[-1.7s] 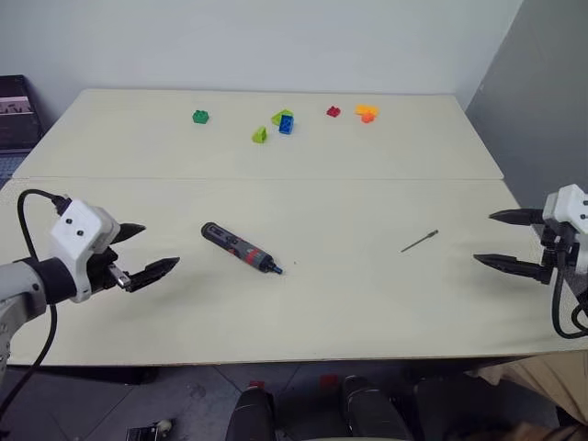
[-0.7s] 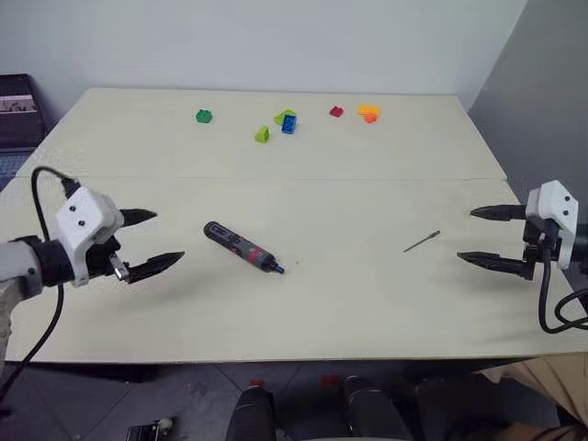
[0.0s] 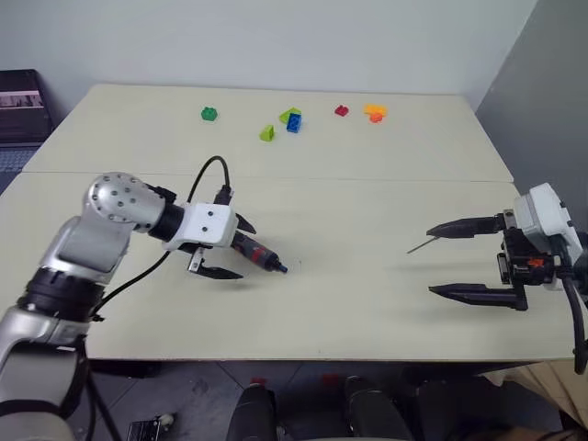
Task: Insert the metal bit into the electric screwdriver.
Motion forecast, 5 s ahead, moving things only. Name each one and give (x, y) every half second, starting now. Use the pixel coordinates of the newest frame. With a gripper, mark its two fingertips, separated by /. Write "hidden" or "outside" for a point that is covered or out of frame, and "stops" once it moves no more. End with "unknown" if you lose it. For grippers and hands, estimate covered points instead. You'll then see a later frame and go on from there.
dark gray electric screwdriver: (246, 247) (248, 246) (250, 245) (249, 244) (249, 244) (249, 244) (309, 193) (315, 183) (311, 195) (307, 205) (302, 207)
left gripper: (256, 233)/(243, 277) (264, 238)/(251, 275) (271, 243)/(259, 274) (273, 250)/(265, 273) (275, 254)/(267, 272) (277, 257)/(270, 271) (334, 173)/(338, 195) (325, 150)/(339, 164) (317, 162)/(332, 173) (309, 174)/(324, 184) (301, 177)/(317, 188)
right gripper: (425, 232)/(428, 289) (425, 234)/(423, 289) (425, 236)/(417, 290) (423, 237)/(415, 291) (422, 238)/(414, 292) (421, 238)/(413, 293) (420, 231)/(411, 286) (407, 210)/(394, 261) (397, 206)/(383, 255) (393, 209)/(380, 256) (402, 212)/(399, 257)

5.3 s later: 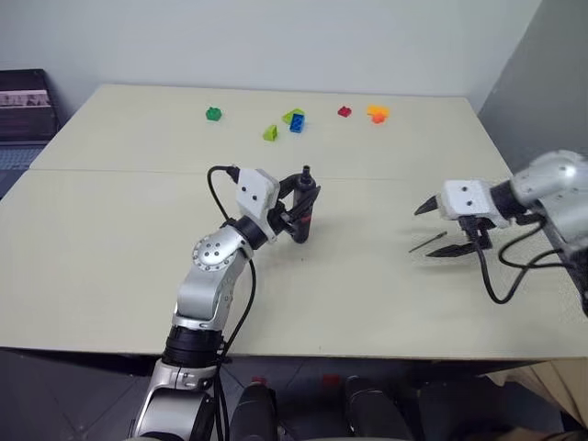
dark gray electric screwdriver: (303, 207) (300, 208) (294, 209) (294, 209) (306, 191) (319, 202) (325, 217) (324, 212) stops
thin metal bit: (428, 242) (428, 242) (420, 239) (423, 244) (382, 196) (374, 162) (368, 126) (343, 126) (333, 126) (333, 134) (332, 138)
left gripper: (304, 175)/(320, 186) (301, 177)/(317, 187) (295, 179)/(311, 188) (296, 179)/(311, 188) (306, 159)/(322, 169) (318, 169)/(336, 180) (326, 185)/(344, 198) (325, 181)/(343, 192) (325, 179)/(342, 190) stops
right gripper: (414, 214)/(424, 255) (430, 223)/(441, 260) (427, 232)/(431, 252) (429, 240)/(431, 245) (386, 195)/(385, 198) (373, 167)/(371, 171) (365, 136)/(361, 141) (341, 136)/(337, 140) (332, 136)/(328, 139) (333, 143)/(328, 147) (332, 146)/(328, 150)

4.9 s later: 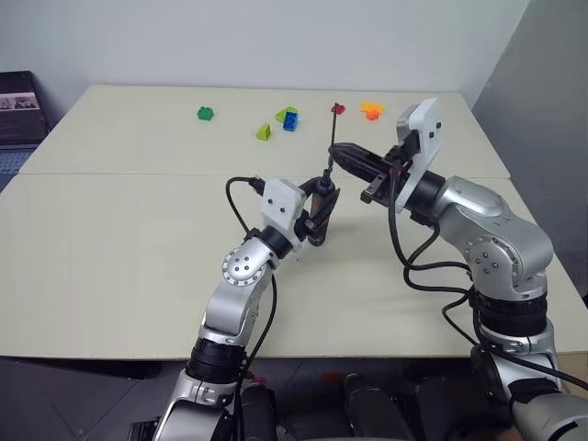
thin metal bit: (333, 138) (331, 138) (329, 139) (335, 126) (337, 127) (333, 134) (334, 137) (334, 141) (334, 144) stops
right gripper: (333, 146)/(328, 150) (330, 147)/(326, 151) (328, 148)/(324, 151) (333, 137)/(328, 141) (335, 137)/(330, 141) (332, 142)/(326, 146) (334, 145)/(329, 148) (334, 147)/(329, 152) (334, 153)/(329, 158) (333, 155)/(327, 162) (349, 141)/(334, 161)

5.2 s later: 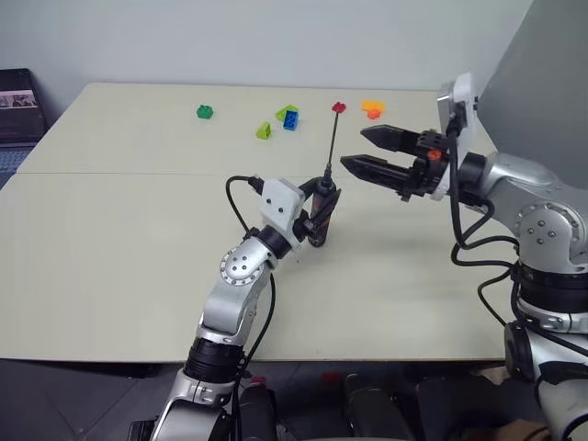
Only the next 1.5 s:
dark gray electric screwdriver: (322, 209) (296, 186) (291, 202) (301, 219)
thin metal bit: (333, 146) (350, 157) (352, 203) (360, 232)
left gripper: (323, 178)/(341, 189) (314, 168)/(325, 184) (311, 199)/(313, 214) (322, 220)/(321, 232)
right gripper: (360, 132)/(340, 160) (399, 157)/(377, 187) (423, 188)/(405, 226) (433, 214)/(420, 259)

